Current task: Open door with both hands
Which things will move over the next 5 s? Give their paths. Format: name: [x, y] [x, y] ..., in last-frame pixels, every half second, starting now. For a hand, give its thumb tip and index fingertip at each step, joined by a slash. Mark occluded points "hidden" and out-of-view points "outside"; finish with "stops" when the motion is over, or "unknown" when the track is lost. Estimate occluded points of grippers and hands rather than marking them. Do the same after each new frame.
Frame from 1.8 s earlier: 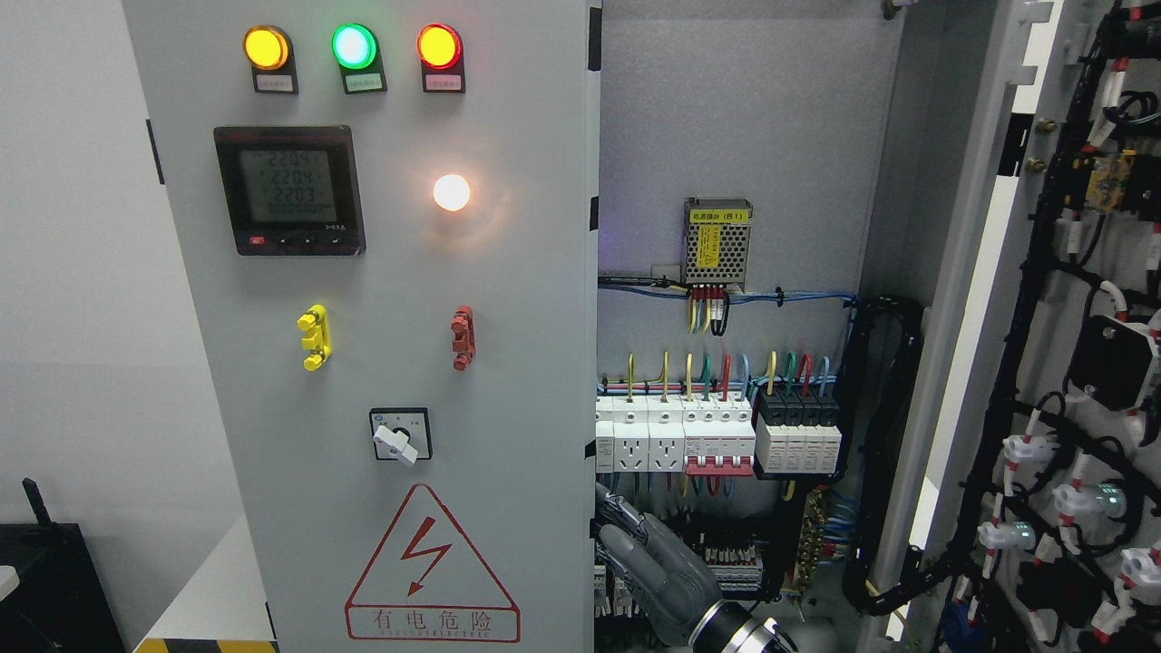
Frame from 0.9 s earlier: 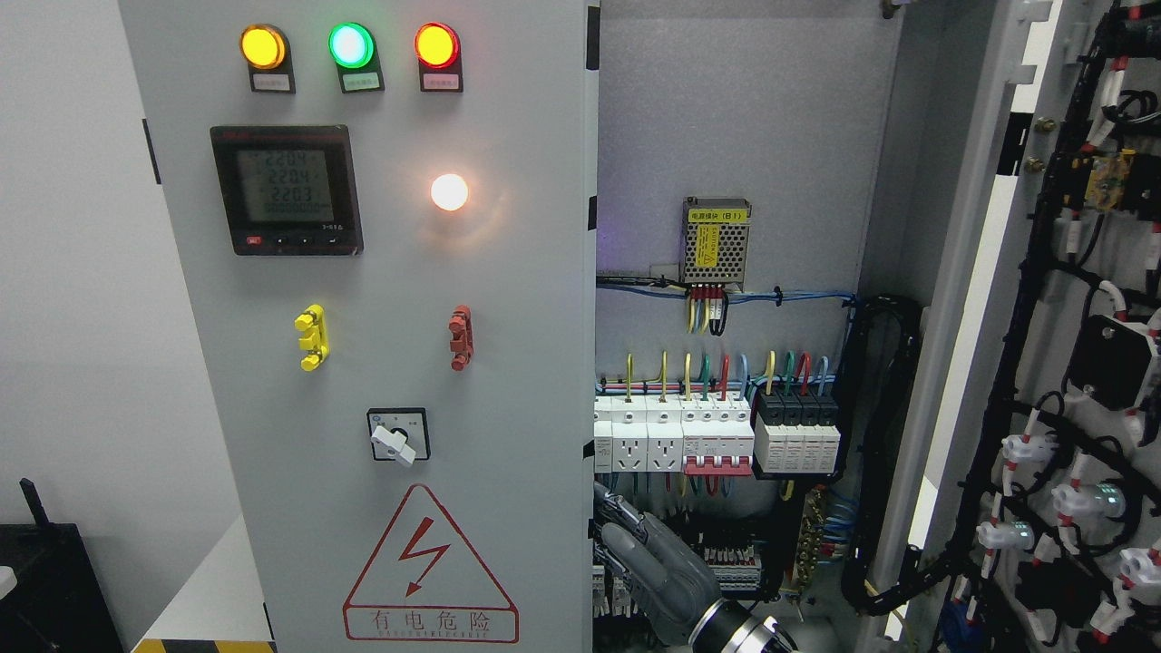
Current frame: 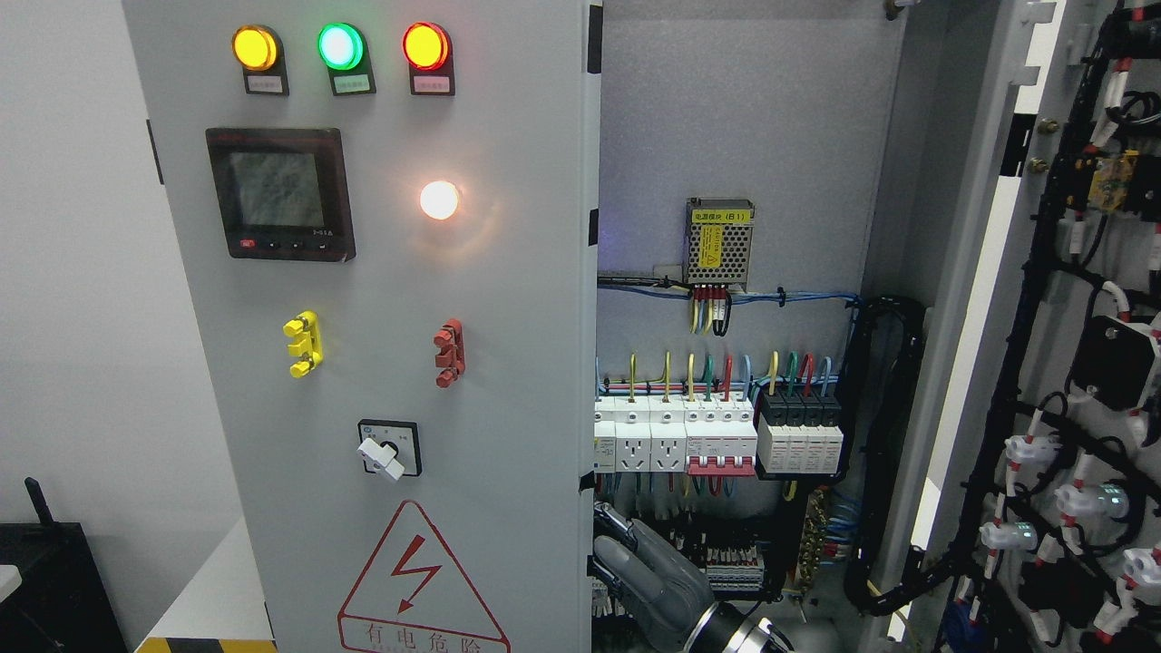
grey cabinet door with indicator lights and meter: [394, 312] [392, 312] [391, 312] [388, 312] [384, 311] [378, 310] [372, 310] [365, 310] [359, 310] [351, 310] [338, 310]
right robot hand: [597, 541]/[575, 497] [589, 557]/[572, 511] [584, 565]/[569, 520] [573, 579]/[566, 535] [560, 587]/[559, 541] [552, 591]/[550, 545] [538, 604]/[541, 555] [528, 615]/[529, 569] [522, 621]/[514, 585] [516, 632]/[498, 601] [509, 648]/[478, 620]

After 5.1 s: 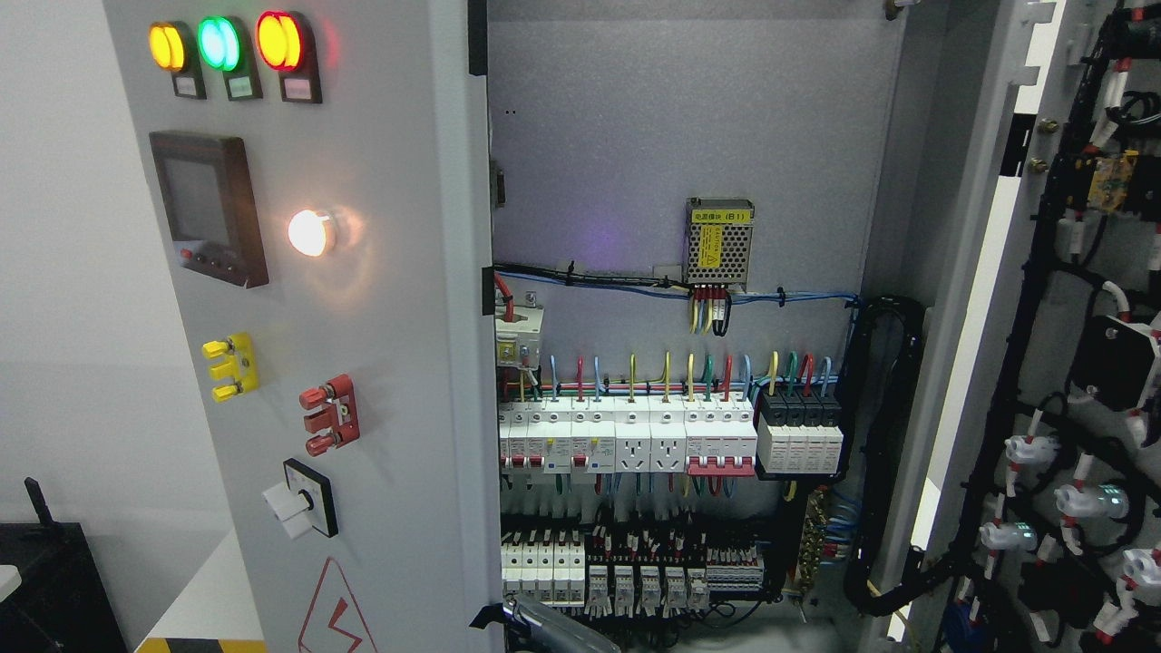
grey cabinet door with indicator lights and meter: [336, 310] [309, 309] [283, 308] [256, 308] [235, 310] [213, 311] [190, 311] [159, 307] [128, 319] [117, 345] [115, 352]
right robot hand: [508, 651]/[473, 624] [468, 651]/[442, 627] [428, 651]/[410, 629] outside outside outside outside outside outside outside outside

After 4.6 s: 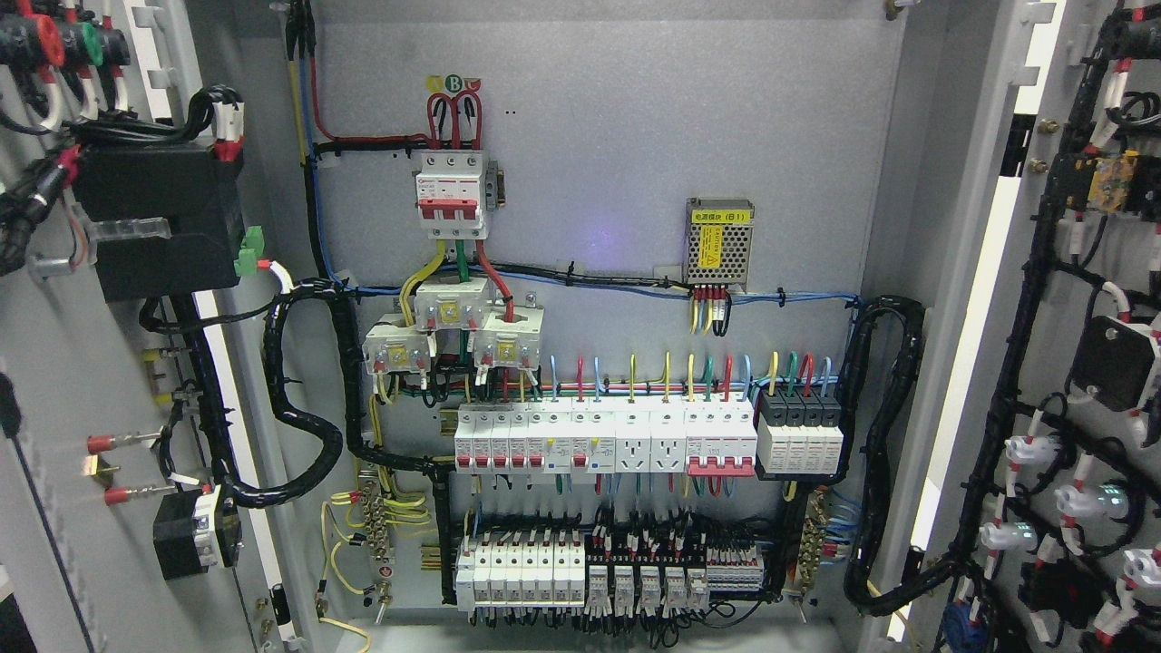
right robot hand: outside outside outside [272, 651]/[239, 646] [342, 647]/[318, 637] [460, 641]/[449, 622] [577, 635]/[581, 608] [656, 641]/[662, 614] [731, 641]/[734, 617] [792, 644]/[798, 621] [853, 647]/[862, 626]

